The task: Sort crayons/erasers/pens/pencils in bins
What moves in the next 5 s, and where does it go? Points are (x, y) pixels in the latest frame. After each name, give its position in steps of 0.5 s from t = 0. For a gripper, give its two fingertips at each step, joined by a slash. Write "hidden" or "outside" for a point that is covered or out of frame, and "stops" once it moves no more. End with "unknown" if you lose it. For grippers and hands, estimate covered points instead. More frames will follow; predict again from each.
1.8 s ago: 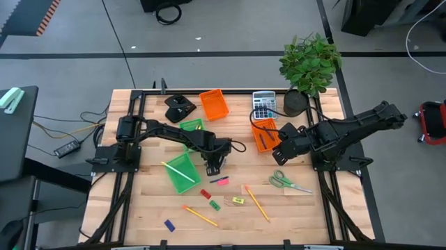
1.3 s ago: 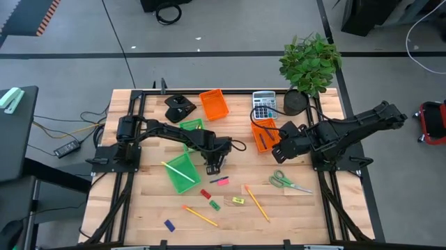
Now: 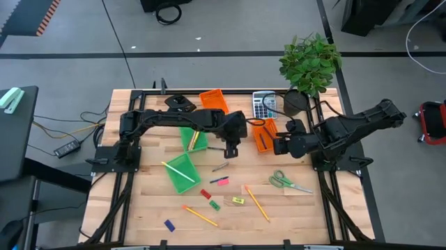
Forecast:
dark purple crayon: (217, 149) hidden (217, 141) hidden hidden hidden (220, 138) (229, 141) (243, 153) (246, 162) (245, 165)
robot's left gripper: (240, 142)/(240, 144) (225, 146)/(225, 147) (228, 137)/(228, 141) (221, 132)/(220, 139) (216, 135)/(215, 141) (218, 136)/(217, 139) (220, 138)/(220, 138) (229, 139)/(229, 139) (253, 127)/(253, 127) (243, 152)/(242, 155) (241, 159)/(240, 164)
robot's right gripper: (274, 147)/(280, 146) (275, 148)/(281, 146) (277, 153)/(282, 151) (278, 156)/(283, 153) (280, 155)/(285, 152) (283, 159)/(288, 156) (287, 156)/(291, 153) (285, 157)/(289, 154) (287, 154)/(290, 152) (283, 153)/(288, 150) (279, 163)/(284, 160)

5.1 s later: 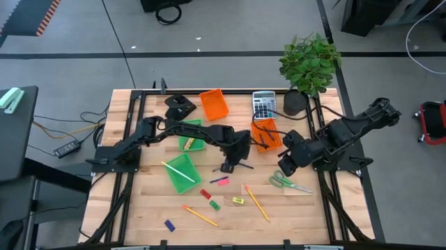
dark purple crayon: (245, 165) (245, 165) (245, 165) (245, 164) (245, 164) (244, 165) (254, 158) (268, 142) (267, 135) (264, 138) (264, 138)
robot's left gripper: (240, 159)/(238, 165) (241, 161)/(240, 166) (239, 161)/(239, 164) (240, 161)/(239, 163) (235, 164)/(235, 167) (234, 167)/(234, 169) (251, 158)/(251, 160) (263, 136)/(263, 138) (262, 132)/(262, 135) (249, 127)/(250, 134) (243, 125)/(244, 127)
robot's right gripper: (280, 165)/(284, 162) (281, 168)/(285, 164) (281, 167)/(285, 164) (280, 167)/(285, 164) (280, 166)/(285, 163) (280, 165)/(285, 163) (280, 166)/(285, 162) (281, 164)/(286, 162) (281, 164)/(285, 161) (279, 158)/(283, 155) (271, 151)/(276, 147)

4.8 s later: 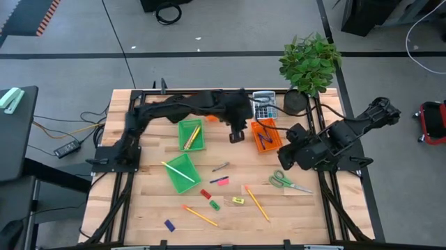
robot's left gripper: (246, 124)/(247, 128) (227, 131)/(227, 132) (189, 124)/(189, 125) (180, 123)/(180, 124) (178, 119)/(179, 120) (177, 120)/(177, 121) stops
robot's right gripper: (278, 153)/(282, 149) (261, 155)/(266, 152) (225, 165)/(227, 160) (223, 170)/(223, 164) (226, 167)/(224, 162) (226, 167)/(225, 163) (226, 168)/(226, 167) (230, 158)/(230, 157) (262, 144)/(263, 143) (270, 139)/(271, 138) (265, 140)/(269, 138)

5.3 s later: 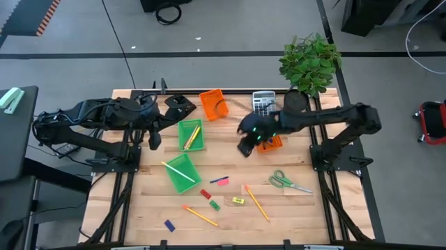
robot's left gripper: (175, 121)/(176, 122) (176, 121)/(176, 123) (174, 120)/(174, 122) (174, 123)/(174, 125) (173, 123)/(173, 126) (173, 124)/(173, 127) (170, 128)/(170, 130) (170, 128)/(170, 131) (170, 128)/(170, 131) (170, 130)/(170, 132) (169, 126)/(170, 128)
robot's right gripper: (239, 147)/(241, 144) (211, 175)/(213, 171) (213, 187)/(214, 182) (213, 187)/(213, 180) (215, 187)/(215, 180) (215, 186)/(215, 180) (218, 186)/(217, 182) (217, 183)/(217, 182) (233, 162)/(234, 161) (260, 142)/(260, 142) (263, 134)/(263, 134)

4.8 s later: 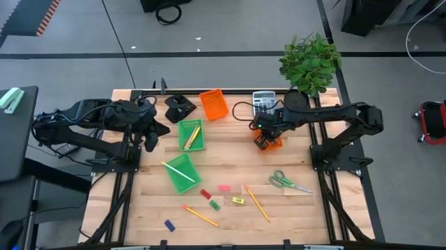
robot's left gripper: (170, 129)/(170, 131) (170, 125)/(171, 126) (179, 128)/(181, 129) (189, 130)/(190, 132) (202, 165)/(202, 169) (225, 163)/(226, 174) (224, 174)/(224, 187) (227, 179)/(226, 191) (224, 180)/(224, 192) stops
robot's right gripper: (266, 136)/(267, 135) (265, 136)/(267, 134) (251, 146)/(253, 141) (243, 164)/(246, 160) (247, 161)/(251, 158) (272, 142)/(276, 137) (273, 145)/(277, 140) (274, 149)/(278, 145) (277, 155)/(281, 151) stops

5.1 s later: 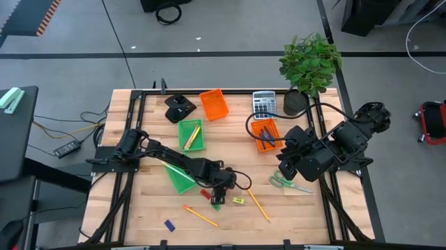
robot's left gripper: (225, 182)/(225, 191) (226, 184)/(226, 194) (226, 184)/(227, 190) (228, 184)/(228, 187) (233, 161)/(233, 164) (218, 112)/(219, 114) (214, 97)/(215, 100) (213, 99)/(215, 106) (223, 112)/(223, 121) (244, 164)/(242, 173) (247, 199)/(245, 208)
robot's right gripper: (277, 157)/(281, 152) (277, 157)/(281, 152) (277, 157)/(281, 153) (279, 159)/(282, 154) (291, 145)/(294, 140) (291, 128)/(294, 124) (288, 113)/(292, 110) (288, 110)/(292, 108) (286, 117)/(290, 115) (286, 148)/(290, 144) (291, 187)/(293, 181)

